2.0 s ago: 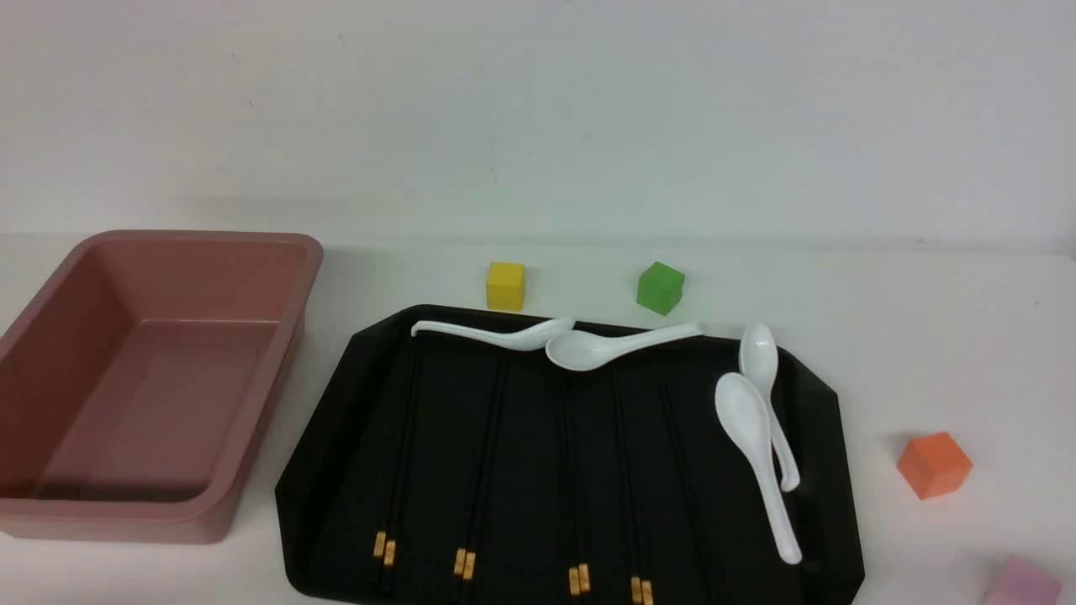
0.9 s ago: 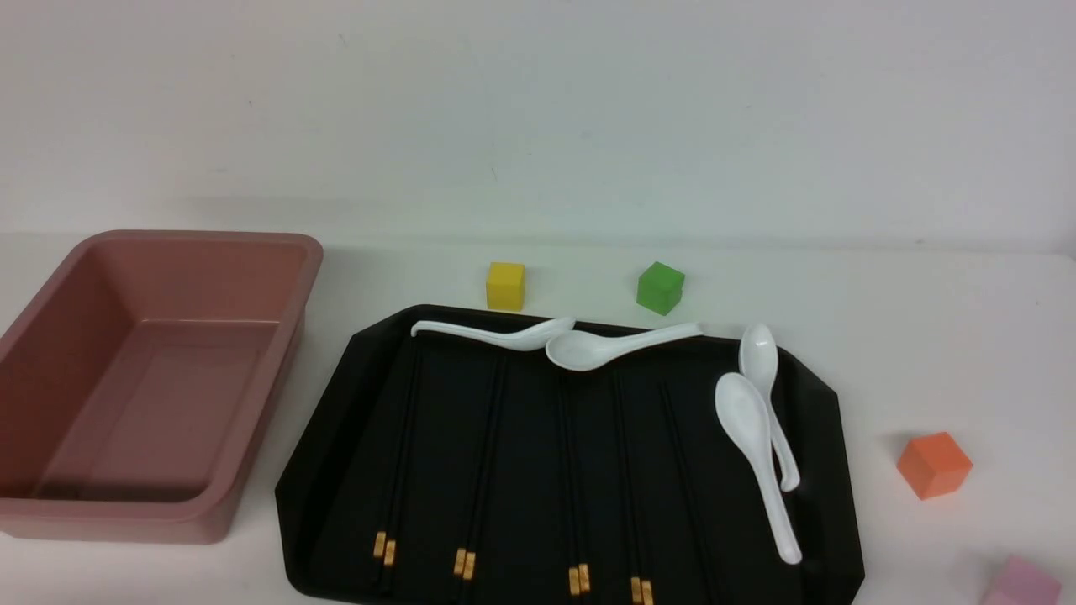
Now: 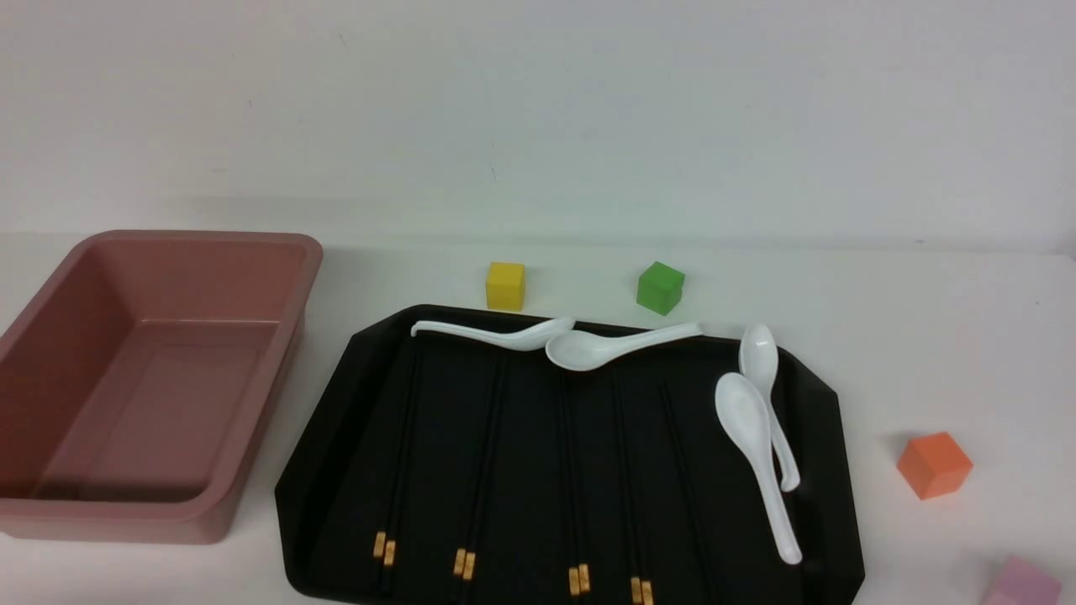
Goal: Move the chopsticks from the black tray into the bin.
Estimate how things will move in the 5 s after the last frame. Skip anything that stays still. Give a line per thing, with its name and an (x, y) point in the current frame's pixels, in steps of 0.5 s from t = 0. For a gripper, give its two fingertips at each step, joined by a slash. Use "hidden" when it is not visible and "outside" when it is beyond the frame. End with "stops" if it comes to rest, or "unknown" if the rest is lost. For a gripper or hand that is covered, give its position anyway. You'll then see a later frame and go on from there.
black chopstick with gold band: (392, 459) (392, 459) (392, 459) (392, 459) (392, 459) (392, 459) (394, 459) (399, 459) (274, 381) (144, 316) (138, 375)
black chopstick with gold band: (402, 464) (402, 464) (402, 464) (402, 464) (402, 464) (402, 464) (404, 464) (409, 464) (286, 385) (157, 319) (156, 373)
robot's left gripper: outside (80, 576)/(34, 543) outside (61, 311)/(61, 311) (275, 532)/(275, 532) (372, 499)/(378, 499) (375, 479)/(415, 478) (390, 488)/(415, 488) (384, 400)/(401, 398) (104, 317)/(123, 310) (154, 406)/(170, 399)

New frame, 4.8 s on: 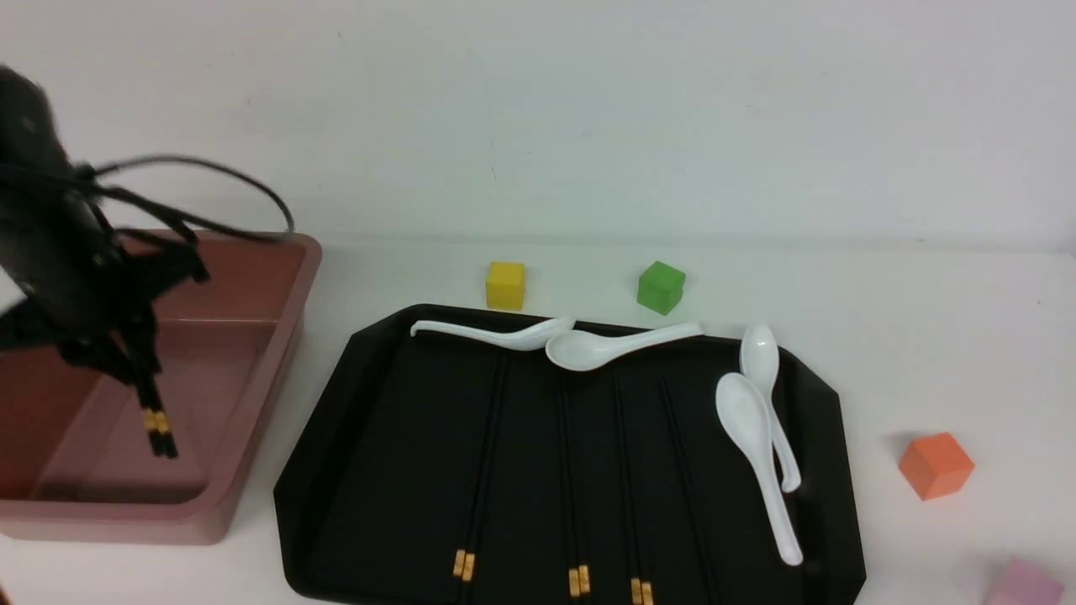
black chopstick with gold band: (131, 358) (149, 400) (151, 419) stops
black chopstick with gold band: (143, 360) (175, 392) (188, 405) stops
robot's left gripper: (131, 371)/(148, 363) (149, 413)/(182, 398) (119, 331)/(119, 331) (78, 387)/(78, 387) (126, 532)/(126, 532) (114, 520)/(114, 520) (109, 519)/(109, 519) outside outside stops

